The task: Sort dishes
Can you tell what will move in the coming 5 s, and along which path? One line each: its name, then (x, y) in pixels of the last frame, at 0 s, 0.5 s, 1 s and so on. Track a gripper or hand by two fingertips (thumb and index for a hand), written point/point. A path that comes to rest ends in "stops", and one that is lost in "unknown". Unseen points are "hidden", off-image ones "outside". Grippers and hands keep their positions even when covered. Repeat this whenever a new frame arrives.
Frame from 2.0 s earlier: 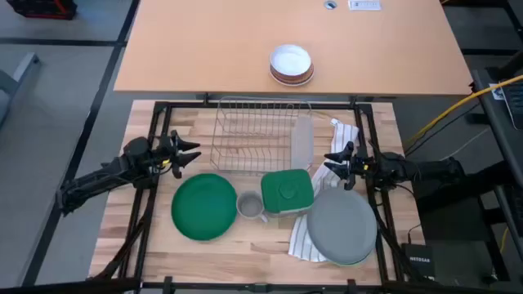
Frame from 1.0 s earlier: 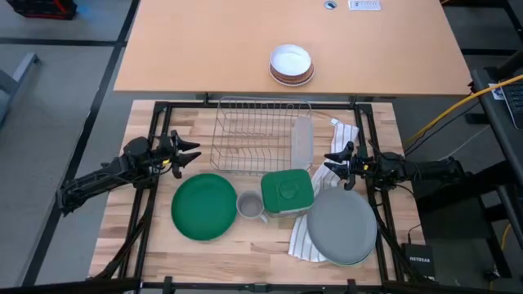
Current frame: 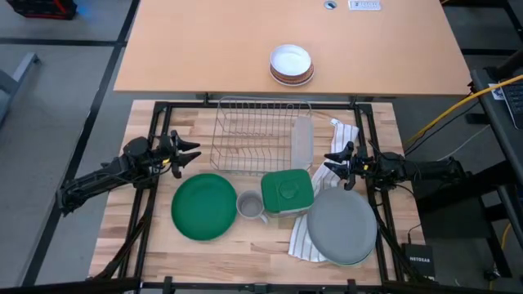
robot's left gripper: (200, 146)/(201, 153) (200, 147)/(201, 152) (199, 148)/(197, 155) (209, 163)/(208, 168) (190, 170)/(191, 175) (186, 172)/(188, 177) (190, 174)/(192, 179) (191, 177)/(191, 178) (192, 174)/(192, 174) (191, 176)/(191, 176) (193, 184)/(193, 184)

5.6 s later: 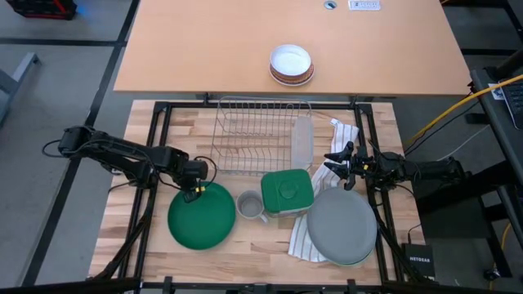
robot's left gripper: (193, 184)/(193, 185) (194, 182)/(195, 185) (195, 184)/(195, 184) (199, 183)/(199, 183) (192, 173)/(192, 173) (199, 195)/(199, 195) (204, 182)/(204, 182) (200, 183)/(200, 183) (199, 182)/(200, 184) (198, 181)/(200, 188) (195, 184)/(195, 184)

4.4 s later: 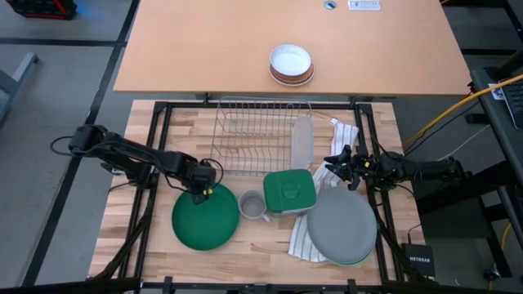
green plate: (206, 216) (204, 211) (204, 215) (206, 216) (207, 218) (207, 217) (207, 213) (213, 209) (229, 201) (236, 185) (238, 158)
robot's left gripper: (198, 181)/(201, 187) (196, 183)/(197, 185) (197, 182)/(197, 182) (200, 182)/(200, 182) (201, 178)/(201, 178) (206, 182)/(206, 182) (207, 175)/(207, 175) (210, 174)/(210, 174) (219, 167)/(219, 167) (219, 154)/(219, 154) (216, 129)/(216, 129)
robot's right gripper: (325, 166)/(324, 160) (325, 166)/(324, 160) (324, 167)/(324, 160) (324, 167)/(323, 161) (324, 167)/(323, 161) (324, 167)/(323, 161) (324, 168)/(323, 161) (324, 168)/(323, 161) (324, 167)/(323, 161) (329, 159)/(327, 153) (338, 146)/(338, 139)

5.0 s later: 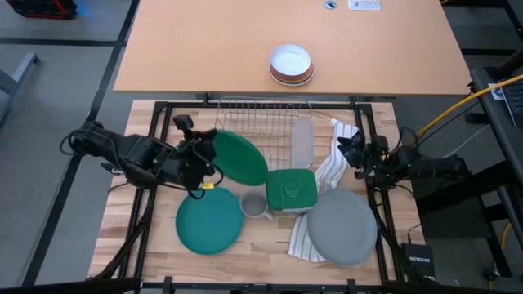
green plate: (238, 158) (246, 128) (247, 118) (248, 122) (249, 126) (250, 131) (252, 145) (255, 152) (253, 154) (241, 136) (236, 128)
robot's left gripper: (216, 129)/(216, 129) (214, 103)/(214, 103) (215, 94)/(215, 94) (215, 94)/(215, 94) (221, 107)/(221, 107) (227, 125)/(230, 130) (225, 145)/(229, 156) (217, 147)/(222, 158) (217, 150)/(222, 160) (217, 150)/(221, 159) (213, 148)/(217, 158)
robot's right gripper: (338, 146)/(338, 139) (319, 140)/(322, 131) (286, 138)/(291, 128) (273, 125)/(279, 117) (278, 108)/(278, 107) (275, 108)/(275, 107) (271, 116)/(271, 115) (269, 133)/(269, 132) (272, 136)/(272, 135) (248, 115)/(248, 115) (240, 107)/(240, 106)

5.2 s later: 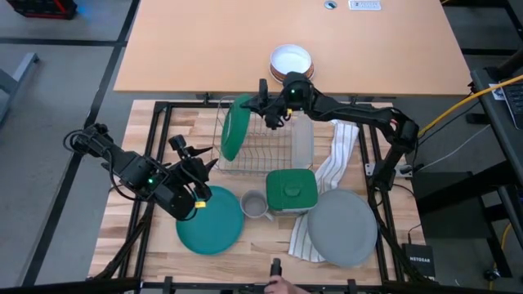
green plate: (236, 127) (236, 128) (235, 129) (234, 129) (233, 130) (232, 131) (231, 132) (231, 132) (230, 132) (228, 131) (226, 132)
human hand: (270, 278)/(265, 289) (269, 274)/(263, 284) (268, 270)/(262, 280) (266, 267)/(260, 277) (264, 270)/(258, 279) (262, 272)/(256, 282) (260, 275)/(254, 285) (258, 279)/(252, 287) (256, 282)/(250, 290) (252, 286)/(248, 292) (248, 290)/(245, 292)
robot's left gripper: (212, 148)/(217, 158) (212, 148)/(217, 158) (212, 148)/(218, 157) (212, 148)/(218, 157) (212, 148)/(218, 157) (212, 148)/(218, 157) (212, 148)/(218, 157) (213, 140)/(219, 149) (216, 139)/(223, 147) stops
robot's right gripper: (241, 106)/(241, 106) (240, 109)/(240, 109) (237, 110)/(237, 110) (239, 111)/(238, 109) (239, 112)/(238, 111) (234, 114)/(233, 113) (233, 115)/(232, 114) (233, 116)/(231, 113) (232, 119)/(230, 113) (231, 129)/(228, 121) (225, 136)/(222, 129)

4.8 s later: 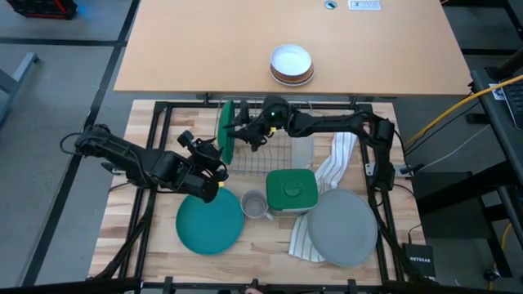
robot's left gripper: (216, 139)/(223, 146) (216, 139)/(223, 147) (217, 141)/(223, 149) (217, 145)/(223, 152) (215, 158)/(221, 166) (201, 165)/(207, 173) (189, 182)/(195, 188) (186, 194)/(192, 200) (181, 195)/(188, 200) (189, 203)/(192, 205) (190, 202)/(190, 202)
robot's right gripper: (226, 134)/(224, 127) (223, 138)/(220, 131) (220, 135)/(219, 125) (222, 129)/(221, 119) (225, 129)/(224, 119) (242, 131)/(243, 119) (275, 166)/(272, 154) (288, 177)/(285, 166) (285, 176)/(282, 165) (285, 175)/(281, 164) (271, 165)/(269, 153)

